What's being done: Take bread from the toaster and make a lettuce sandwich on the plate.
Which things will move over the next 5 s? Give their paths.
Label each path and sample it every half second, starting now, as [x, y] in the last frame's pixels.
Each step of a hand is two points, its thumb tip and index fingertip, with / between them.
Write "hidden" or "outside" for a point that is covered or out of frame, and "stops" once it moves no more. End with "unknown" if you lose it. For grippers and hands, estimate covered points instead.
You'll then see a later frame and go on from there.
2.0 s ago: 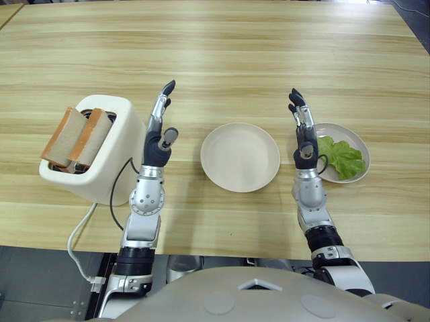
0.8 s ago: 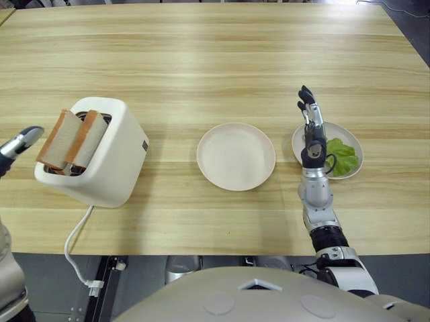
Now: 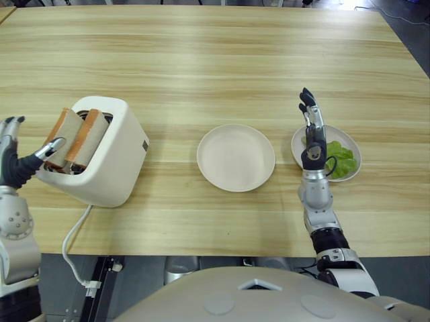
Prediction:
slice of white bread: [62, 141] [54, 124] [46, 106] [39, 66] [97, 61] [235, 144] [245, 162] [240, 154] [240, 154] [239, 154] [236, 154]
green lettuce leaf: [331, 157] [333, 157] [335, 158] [337, 158] [339, 157] [334, 153] [336, 154] [343, 150] [341, 145] [317, 124] [281, 125]
glossy grey-beige plate: [327, 153] [328, 153] [329, 154] [331, 154] [333, 154] [331, 150] [333, 152] [340, 154] [343, 154] [343, 154] [339, 151]
left robot hand: [64, 140]/[24, 118] [52, 126]/[22, 106] [41, 112]/[21, 94] [27, 68]/[6, 50] [84, 55]/[69, 39] [232, 135]/[232, 121] [240, 153]/[238, 142] [233, 77]/[224, 48] [218, 62]/[207, 24] [165, 49]/[149, 5] [64, 50]/[45, 33]
right robot hand: [314, 151]/[304, 88] [313, 152]/[304, 89] [312, 153]/[304, 90] [310, 148]/[308, 89] [317, 144]/[330, 98] [337, 156]/[365, 123] [320, 164]/[339, 131] [343, 157]/[347, 135] [345, 152]/[349, 133] [331, 135]/[333, 120] [298, 116]/[297, 103]

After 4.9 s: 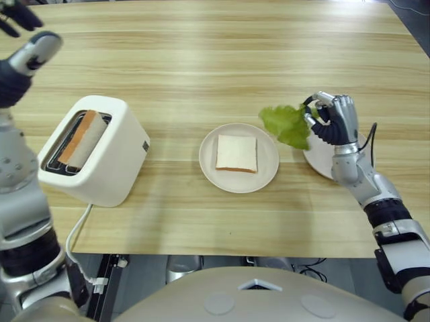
green lettuce leaf: [288, 125] [255, 124] [224, 129] [202, 135] [209, 143] [223, 143] [225, 145] [226, 148] stops
left robot hand: [59, 38]/[40, 23] [86, 97]/[61, 72] [101, 133]/[74, 102] [108, 135]/[82, 106] [113, 137]/[87, 108] [115, 138]/[89, 110] [115, 138]/[91, 110] [114, 139]/[90, 111] [107, 140]/[79, 112] [99, 142]/[66, 113] [91, 144]/[54, 114]
right robot hand: [306, 115]/[306, 103] [266, 117]/[264, 105] [230, 124]/[226, 111] [210, 131]/[205, 118] [221, 137]/[216, 126] [236, 137]/[233, 126] [239, 143]/[238, 121] [242, 140]/[243, 103] [244, 137]/[247, 96] [247, 135]/[250, 93] [249, 134]/[254, 91]

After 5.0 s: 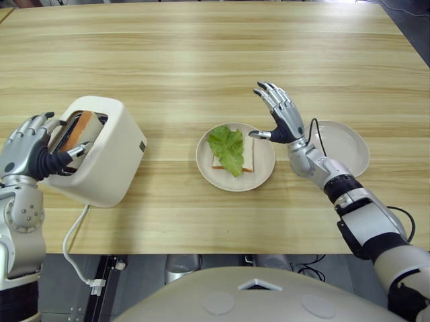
slice of white bread: [233, 152] [233, 152] [236, 152] [236, 152] [239, 152] [241, 149] [241, 148] [240, 145] [236, 141] [236, 143] [239, 141]
slice of white bread: [81, 141] [79, 132] [19, 44] [216, 105] [232, 138] [239, 147] [240, 145] [239, 144] [234, 139] [235, 140] [239, 139]
green lettuce leaf: [226, 148] [226, 148] [229, 148] [229, 148] [231, 149] [233, 146] [234, 145] [233, 143] stops
round beige plate: [236, 157] [236, 157] [238, 157] [239, 156] [241, 157] [243, 155] [243, 153] [242, 150] [239, 145] stops
glossy grey-beige plate: [334, 149] [334, 149] [336, 151] [337, 151] [341, 153] [343, 154] [343, 154] [342, 153] [342, 153] [343, 154] [345, 155]
left robot hand: [91, 144]/[54, 114] [79, 129]/[61, 96] [3, 48]/[0, 23] [214, 86]/[211, 68] [232, 121]/[229, 109] [239, 130]/[236, 121] [238, 128]/[234, 120] [235, 129]/[231, 121] [236, 120]/[227, 119] [229, 73]/[215, 31] [221, 92]/[212, 58]
right robot hand: [249, 134]/[254, 91] [249, 134]/[254, 91] [256, 129]/[263, 87] [324, 132]/[344, 70] [300, 149]/[304, 90] [279, 167]/[271, 114] [259, 184]/[244, 140] [245, 179]/[233, 142] [236, 170]/[228, 138] [242, 161]/[236, 134] [268, 122]/[265, 109]

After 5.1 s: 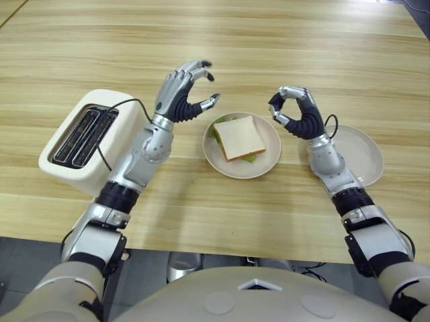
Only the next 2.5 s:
slice of white bread: [240, 141] [240, 141] [236, 139] [242, 114] [244, 106] [247, 105]
slice of white bread: [240, 138] [239, 139] [236, 136] [242, 111] [244, 102] [247, 101]
green lettuce leaf: [234, 140] [233, 140] [230, 138] [236, 112] [239, 104] [241, 103]
round beige plate: [242, 146] [241, 146] [239, 142] [244, 115] [247, 107] [250, 105]
left robot hand: [219, 95]/[211, 64] [222, 203]/[229, 191] [216, 178]/[220, 171] [211, 142]/[214, 135] [206, 132]/[206, 117] [206, 125]/[202, 97]
right robot hand: [273, 114]/[271, 104] [279, 186]/[275, 176] [258, 185]/[254, 174] [254, 156]/[252, 148] [271, 140]/[265, 124] [288, 134]/[276, 107]

